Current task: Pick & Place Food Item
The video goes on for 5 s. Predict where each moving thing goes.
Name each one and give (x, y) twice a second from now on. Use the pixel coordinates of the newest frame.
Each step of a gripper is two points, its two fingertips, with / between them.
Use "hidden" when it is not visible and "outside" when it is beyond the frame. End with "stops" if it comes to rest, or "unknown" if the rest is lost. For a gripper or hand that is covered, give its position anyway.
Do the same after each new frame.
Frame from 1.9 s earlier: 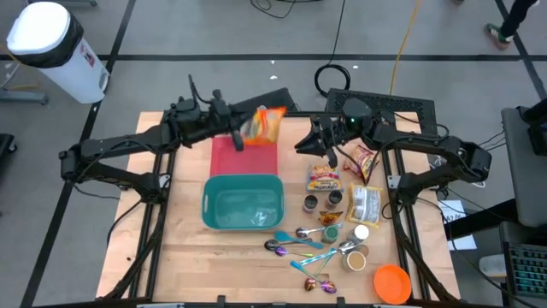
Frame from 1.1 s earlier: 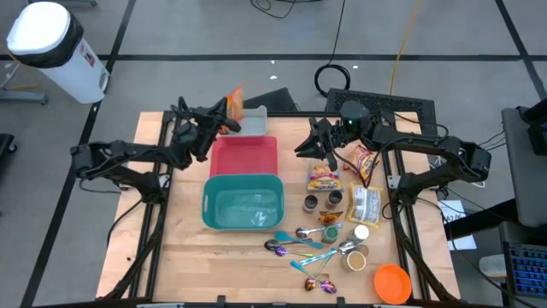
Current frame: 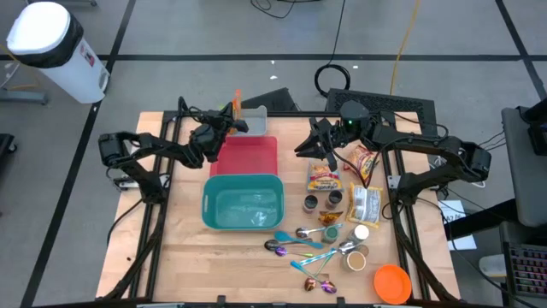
orange chip bag: (236, 110) (235, 110) (252, 113) (263, 119) (266, 124) (266, 124) (268, 129) (272, 136) (276, 144) stops
robot's left gripper: (231, 102)/(232, 102) (231, 101)/(232, 101) (244, 100)/(244, 101) (256, 109)/(257, 109) (260, 115)/(260, 116) (261, 117)/(261, 117) (254, 119)/(255, 120) (236, 106)/(236, 106) (265, 119)/(268, 125) (269, 135)/(272, 145) (270, 135)/(270, 136)
robot's right gripper: (296, 154)/(295, 151) (294, 149)/(293, 146) (273, 138)/(276, 127) (268, 129)/(275, 116) (267, 131)/(273, 119) (269, 127)/(271, 123) (273, 126)/(273, 126) (285, 136)/(285, 136) stops

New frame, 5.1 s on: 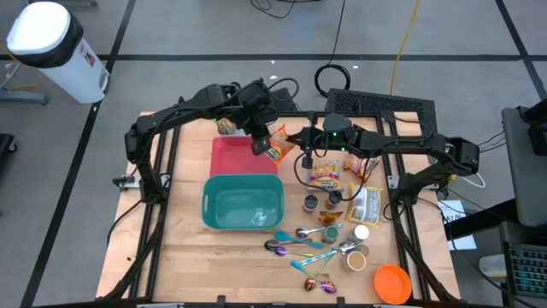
orange chip bag: (277, 145) (268, 126) (251, 105) (237, 105) (248, 101) (251, 102) (244, 105) (239, 109) (237, 114) (235, 119) (233, 120)
robot's left gripper: (270, 135)/(270, 135) (258, 107)/(258, 107) (237, 89)/(237, 89) (232, 88)/(232, 88) (239, 86)/(239, 86) (248, 88)/(248, 88) (238, 97)/(238, 97) (234, 101)/(234, 101) (233, 107)/(233, 107) (231, 111)/(231, 111) (225, 115)/(225, 115)

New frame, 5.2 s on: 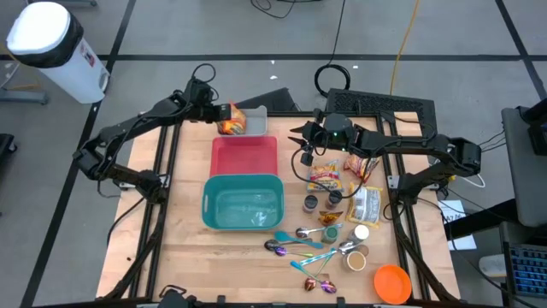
red snack bag: (362, 162) (362, 162) (362, 162) (362, 162) (362, 162) (362, 162) (361, 162) (360, 162) (360, 162) (355, 158) (341, 149)
robot's left gripper: (225, 115)/(225, 115) (217, 114)/(220, 114) (219, 103)/(224, 104) (220, 87)/(224, 88) (231, 90)/(235, 93) (235, 92)/(239, 95) stops
robot's right gripper: (289, 137)/(290, 131) (289, 137)/(290, 131) (293, 136)/(294, 130) (318, 147)/(319, 141) (341, 164)/(345, 155) (358, 175)/(362, 167) (361, 168)/(365, 162) (360, 170)/(364, 165) (360, 169)/(363, 165) (358, 171)/(362, 167) (357, 167)/(357, 167)

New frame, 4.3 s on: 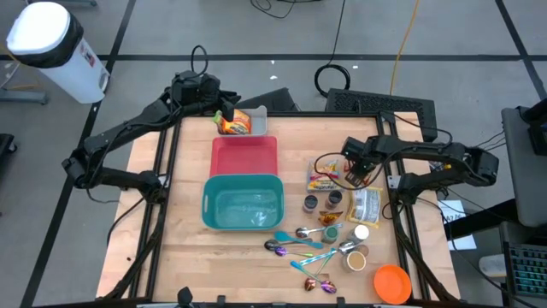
red snack bag: (360, 162) (347, 153) (334, 143) (320, 134) (314, 124) (308, 116) (303, 118) (299, 119) (298, 120) (297, 121) (279, 110)
robot's left gripper: (236, 93)/(240, 96) (236, 93)/(240, 96) (236, 93)/(240, 96) (241, 94)/(245, 98) (253, 95)/(256, 100) (275, 110)/(281, 118) (294, 117)/(301, 123) (291, 118)/(299, 123) (292, 119)/(297, 123) (294, 120)/(295, 120) (272, 105)/(273, 105)
robot's right gripper: (359, 171)/(362, 166) (360, 169)/(360, 168) (347, 157)/(347, 157) (324, 135)/(324, 135) (313, 121)/(313, 121) (310, 116)/(310, 116) (309, 118)/(309, 118) (300, 123)/(300, 123) (298, 123)/(298, 123) (299, 123)/(299, 123) (306, 125)/(310, 120)

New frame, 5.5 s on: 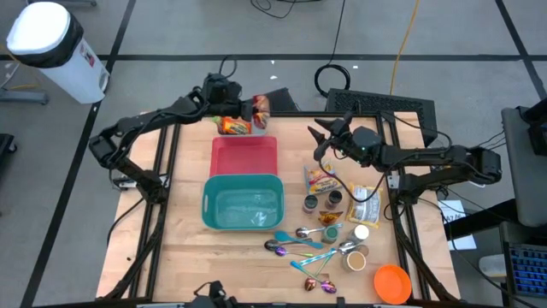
red snack bag: (260, 112) (251, 115) (242, 118) (242, 121) (246, 122) stops
blue and yellow snack bag: (323, 178) (323, 178) (323, 178) (323, 178) (323, 178) (323, 178) (323, 178) (323, 178) (323, 178) (318, 171) (304, 146)
robot's left gripper: (257, 110)/(257, 110) (245, 116)/(245, 116) (234, 118)/(234, 118) (230, 120)/(234, 121) (234, 119)/(242, 121) (237, 105)/(243, 108) (240, 100)/(246, 103) (245, 100)/(252, 106) (248, 102)/(254, 109) (248, 103)/(255, 109) (259, 101)/(264, 109)
robot's right gripper: (308, 127)/(314, 120) (308, 127)/(314, 121) (308, 127)/(314, 121) (308, 127)/(314, 121) (308, 127)/(314, 121) (313, 132)/(319, 126) (330, 155)/(335, 150) (325, 173)/(331, 168) (324, 178)/(329, 173) (324, 171)/(324, 171) (312, 142)/(312, 142)

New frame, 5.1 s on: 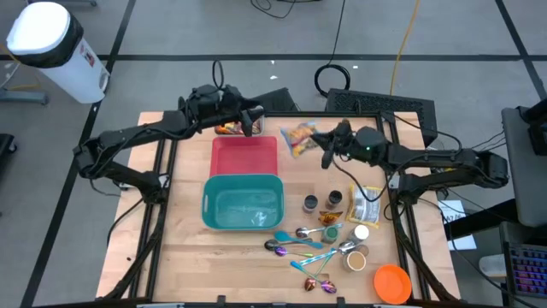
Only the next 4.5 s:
blue and yellow snack bag: (301, 139) (301, 120) (298, 115) (296, 115) (283, 111) (256, 104) (252, 113) (251, 116) stops
robot's left gripper: (261, 101)/(267, 109) (270, 105)/(274, 115) (284, 113)/(288, 122) (285, 114)/(286, 118) (275, 111)/(275, 112) (247, 98)/(247, 99) (248, 107)/(249, 107) (245, 110)/(245, 111) (245, 114)/(245, 114) (248, 120)/(249, 120)
robot's right gripper: (310, 134)/(310, 134) (313, 115)/(313, 115) (307, 113)/(307, 113) (305, 115)/(305, 115) (304, 118)/(304, 117) (304, 127)/(308, 120) stops

